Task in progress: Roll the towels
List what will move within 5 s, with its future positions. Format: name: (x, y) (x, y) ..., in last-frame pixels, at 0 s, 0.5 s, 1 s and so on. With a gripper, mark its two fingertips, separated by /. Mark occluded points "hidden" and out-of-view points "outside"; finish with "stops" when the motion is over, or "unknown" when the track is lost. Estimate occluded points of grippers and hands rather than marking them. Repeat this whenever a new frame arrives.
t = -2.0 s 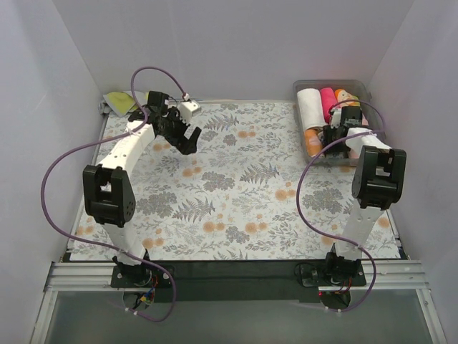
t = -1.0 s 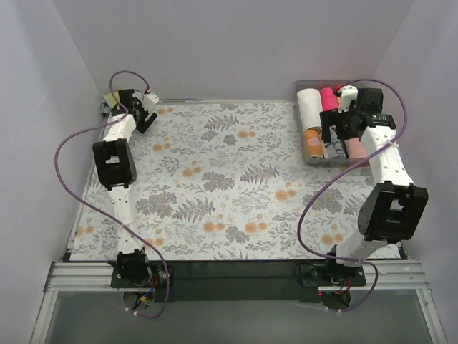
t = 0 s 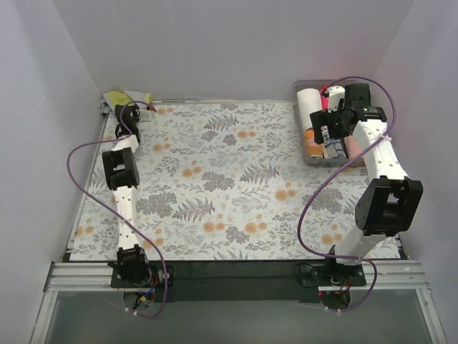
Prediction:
green and grey towel: (125, 102) (163, 127) (185, 141) (204, 153) (223, 164) (226, 167) (217, 166) (217, 162) (220, 156) (223, 150) (220, 162)
robot's left gripper: (121, 110)/(121, 110) (162, 115)/(162, 115) (226, 158)/(226, 158) (215, 166)/(215, 166) (212, 169)/(212, 169) (205, 165)/(205, 165) (204, 167)/(204, 167) (201, 169)/(201, 169) (177, 140)/(177, 140) (174, 160)/(175, 161) (172, 185)/(177, 189)
robot's right gripper: (316, 139)/(340, 132) (307, 131)/(328, 122) (290, 141)/(306, 132) (262, 187)/(271, 178) (245, 197)/(257, 185) (260, 186)/(267, 182) (231, 203)/(246, 189) (243, 191)/(243, 191) (276, 140)/(276, 140) (281, 135)/(281, 135) (281, 181)/(281, 181)

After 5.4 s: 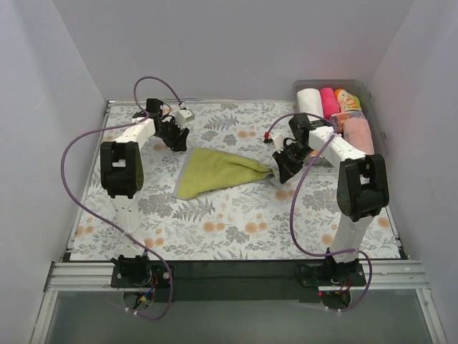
green and grey towel: (218, 172) (218, 172) (219, 171) (218, 167) (217, 163) (216, 159) (212, 178) (210, 180) (211, 178) (212, 178) (214, 179)
robot's left gripper: (186, 149)/(191, 149) (196, 150)/(201, 150) (199, 150)/(199, 150) (179, 144)/(179, 144) (177, 156)/(177, 156) (174, 140)/(174, 140) (166, 152)/(166, 152) (168, 150)/(168, 150) (158, 152)/(167, 150) (169, 176)/(175, 174) (172, 188)/(174, 187)
robot's right gripper: (281, 181)/(281, 181) (282, 178)/(282, 178) (281, 168)/(281, 168) (287, 161)/(287, 161) (290, 163)/(290, 163) (278, 142)/(278, 142) (290, 168)/(290, 168) (270, 161)/(270, 160) (273, 158)/(279, 148) (246, 174)/(249, 167) (254, 193)/(256, 185)

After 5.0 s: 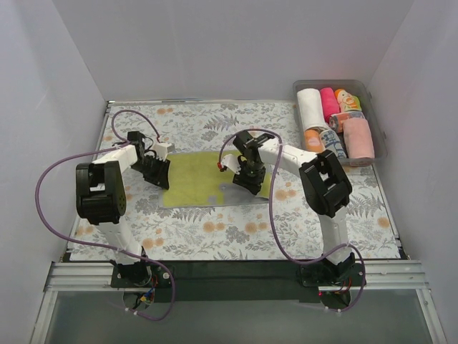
robot's left gripper: (172, 188)/(174, 187) (169, 186)/(169, 186) (160, 182)/(164, 181) (159, 197)/(159, 196) (156, 202)/(156, 202) (152, 203)/(152, 203) (148, 185)/(154, 183) (145, 145)/(150, 143) (146, 146)/(152, 143) (148, 149)/(154, 146) (150, 146)/(156, 143)
robot's right gripper: (255, 193)/(257, 185) (283, 191)/(285, 184) (274, 177)/(277, 171) (263, 191)/(264, 190) (268, 201)/(268, 201) (269, 201)/(269, 201) (262, 196)/(268, 186) (266, 138)/(271, 134) (266, 146)/(271, 142) (264, 149)/(267, 148) (265, 148)/(265, 148)

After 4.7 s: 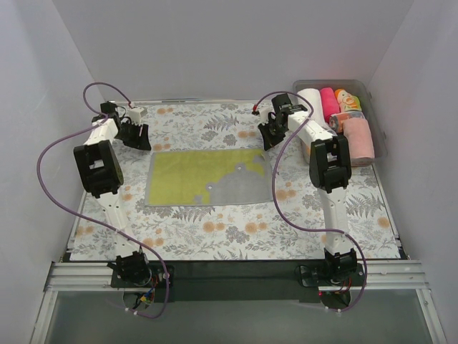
robot's left gripper: (149, 149)/(155, 145) (156, 150)/(161, 146) (161, 153)/(163, 151) (160, 152)/(160, 152) (159, 148)/(159, 148) (155, 144)/(155, 144) (152, 171)/(152, 171) (152, 190)/(152, 190) (152, 191)/(152, 191) (150, 192)/(150, 192) (150, 200)/(153, 200)
robot's right gripper: (265, 148)/(265, 148) (265, 148)/(265, 148) (265, 148)/(265, 148) (266, 148)/(266, 148) (266, 144)/(266, 144) (268, 136)/(268, 136) (273, 162)/(273, 162) (270, 182)/(270, 182) (270, 183)/(270, 183) (271, 181)/(271, 181) (269, 187)/(270, 185)

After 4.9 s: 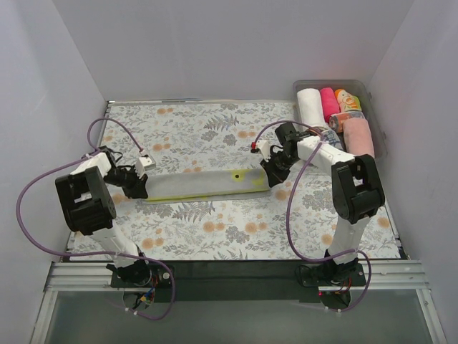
green and grey towel: (207, 186) (207, 186) (207, 186) (210, 184) (213, 183) (213, 183) (213, 183) (219, 183) (212, 184) (208, 185) (207, 186)
robot's left gripper: (151, 199)/(152, 199) (146, 185)/(150, 186) (151, 183)/(152, 182) (159, 191)/(160, 190) (160, 191)/(164, 189) (158, 187)/(163, 184) (155, 183)/(162, 180) (155, 181)/(163, 178) (153, 180)/(168, 171) stops
robot's right gripper: (270, 185)/(270, 185) (266, 180)/(270, 174) (263, 182)/(266, 178) (266, 173)/(270, 167) (272, 169)/(279, 164) (268, 174)/(272, 172) (265, 174)/(265, 174) (277, 171)/(277, 171) (254, 171)/(254, 171) (235, 179)/(235, 179) (232, 177)/(232, 177)

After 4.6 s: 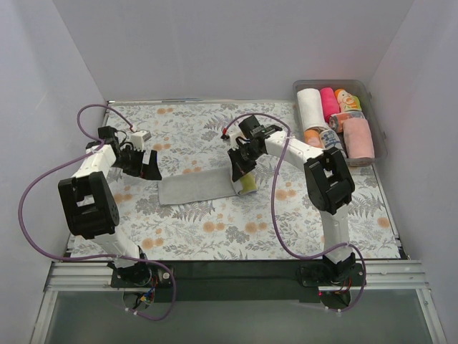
green and grey towel: (207, 186) (206, 186) (206, 186) (206, 185) (207, 183) (201, 170) (203, 169) (205, 172) (211, 180) stops
robot's left gripper: (151, 180)/(167, 169) (150, 181)/(166, 170) (150, 181)/(166, 171) (168, 183)/(172, 180) (175, 186)/(176, 186) (183, 146)/(190, 144) (179, 162)/(185, 160) (182, 165)/(187, 162) (194, 161)/(199, 160) (192, 155)/(197, 154) (197, 166)/(201, 164)
robot's right gripper: (233, 179)/(233, 179) (232, 177)/(232, 177) (226, 180)/(231, 177) (232, 163)/(235, 161) (243, 180)/(243, 180) (232, 202)/(234, 199) (235, 174)/(240, 171) (236, 192)/(237, 192) (235, 207)/(238, 206) (227, 175)/(230, 174) (219, 186)/(223, 184)

